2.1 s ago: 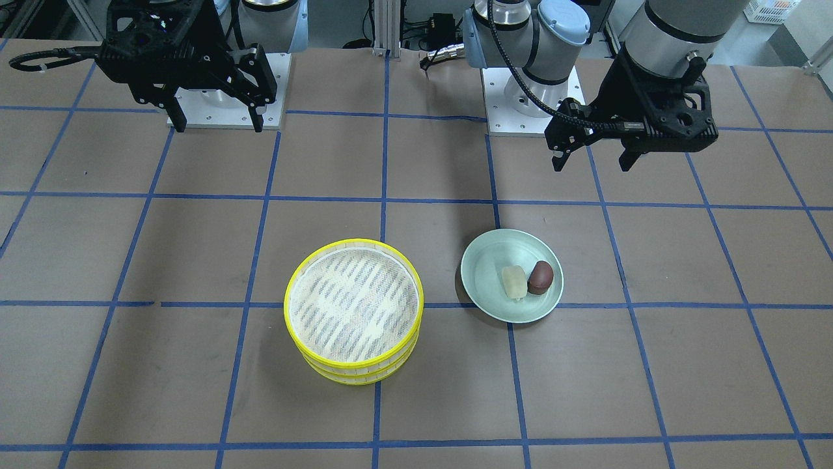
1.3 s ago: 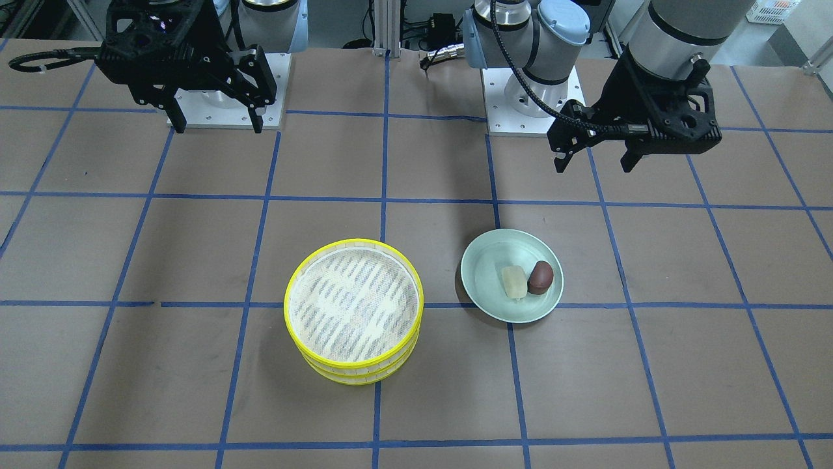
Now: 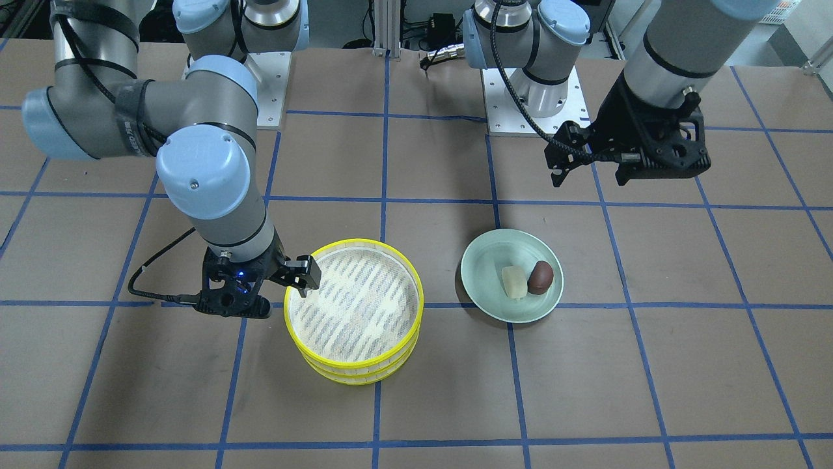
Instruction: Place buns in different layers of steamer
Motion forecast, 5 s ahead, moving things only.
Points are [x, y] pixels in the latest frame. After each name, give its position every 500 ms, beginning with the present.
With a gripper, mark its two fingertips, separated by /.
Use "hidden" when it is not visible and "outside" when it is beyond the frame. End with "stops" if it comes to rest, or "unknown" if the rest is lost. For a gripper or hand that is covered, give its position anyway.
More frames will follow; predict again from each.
yellow-rimmed steamer layer: [353, 306] [348, 301] [343, 296] [320, 251] [289, 179] [282, 138] [277, 114] [273, 117] [269, 120] [261, 121] [255, 121]
white bun: [514, 280] [514, 280] [514, 280] [515, 282] [515, 285] [515, 285] [515, 285] [498, 292] [477, 301] [427, 306] [377, 317]
robot's left gripper: [614, 184]/[556, 185] [596, 245]/[543, 248] [567, 273]/[524, 275] [551, 281]/[514, 282] [538, 283]/[503, 284] [531, 283]/[506, 283] [520, 284]/[516, 284] [524, 290]/[520, 290] [499, 294]/[496, 294] [433, 304]/[431, 304] [378, 312]/[376, 311]
robot's right gripper: [303, 290]/[248, 286] [301, 303]/[261, 299] [284, 299]/[279, 298] [250, 243]/[245, 243] [208, 146]/[202, 145] [198, 102]/[192, 102] [198, 104]/[192, 104] [195, 109]/[188, 109] [187, 109]/[181, 109] [180, 109]/[174, 108] [169, 107]/[162, 106]

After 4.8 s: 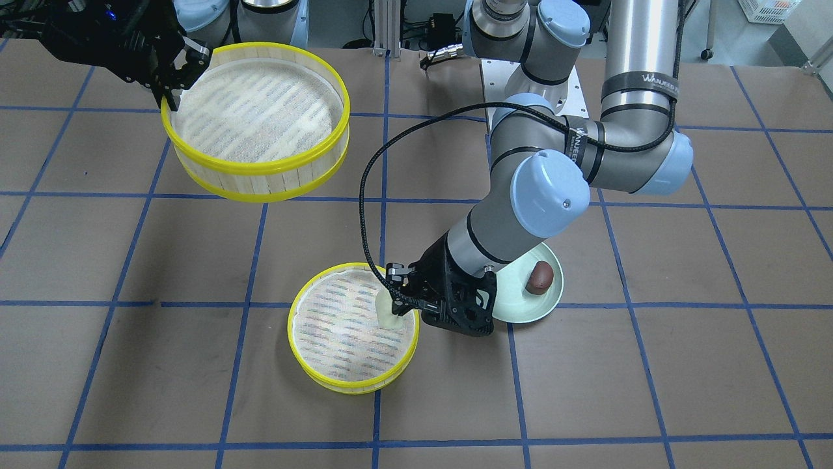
yellow-rimmed steamer layer: [256, 121] [252, 122] [248, 122] [263, 157] [299, 231] [335, 305] [346, 319] [348, 318] stops
white bun: [388, 307] [364, 328] [339, 348] [327, 358] hidden hidden hidden hidden hidden hidden hidden
robot's left gripper: [398, 309]/[396, 308] [362, 309]/[360, 308] [380, 313]/[347, 305] [477, 321]/[424, 313] [567, 304]/[513, 295] [571, 283]/[523, 269] [564, 280]/[521, 263] [557, 279]/[515, 263] [549, 280]/[519, 267] [542, 282]/[535, 279] [550, 286]/[545, 284]
robot's right gripper: [174, 108]/[168, 107] [165, 107]/[158, 106] [164, 106]/[157, 105] [168, 128]/[161, 127] [219, 239]/[212, 238] [267, 294]/[262, 294] [280, 311]/[275, 310] [286, 308]/[282, 307] [286, 303]/[281, 302] [286, 300]/[281, 299] [291, 297]/[275, 295]

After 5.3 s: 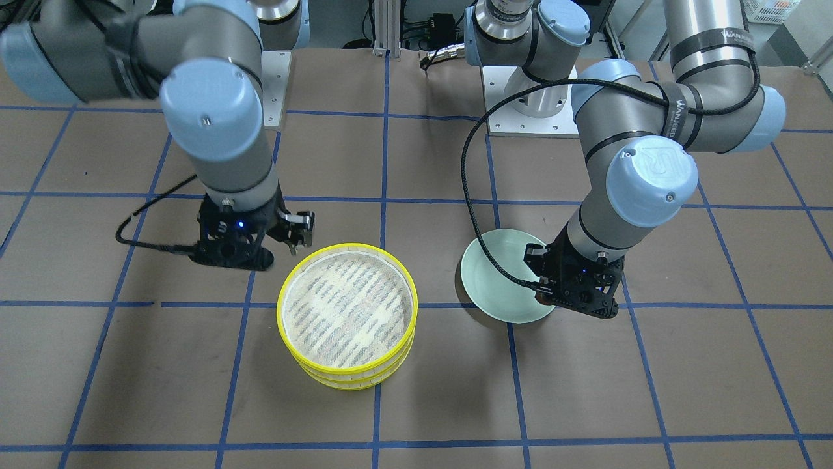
brown bun: hidden hidden [377, 280] [358, 298] [341, 310] [329, 316] [318, 322] stops
robot's left gripper: [551, 284]/[547, 282] [498, 281]/[494, 281] [402, 279]/[398, 278] [359, 295]/[355, 293] [369, 308]/[340, 298] [410, 300]/[356, 284] [524, 292]/[466, 282] [601, 225]/[539, 222] [604, 163]/[541, 160] [599, 149]/[536, 146] [600, 148]/[538, 146]
robot's right gripper: [292, 251]/[249, 246] [272, 157]/[204, 150] [253, 117]/[182, 112] [231, 125]/[159, 121] stops

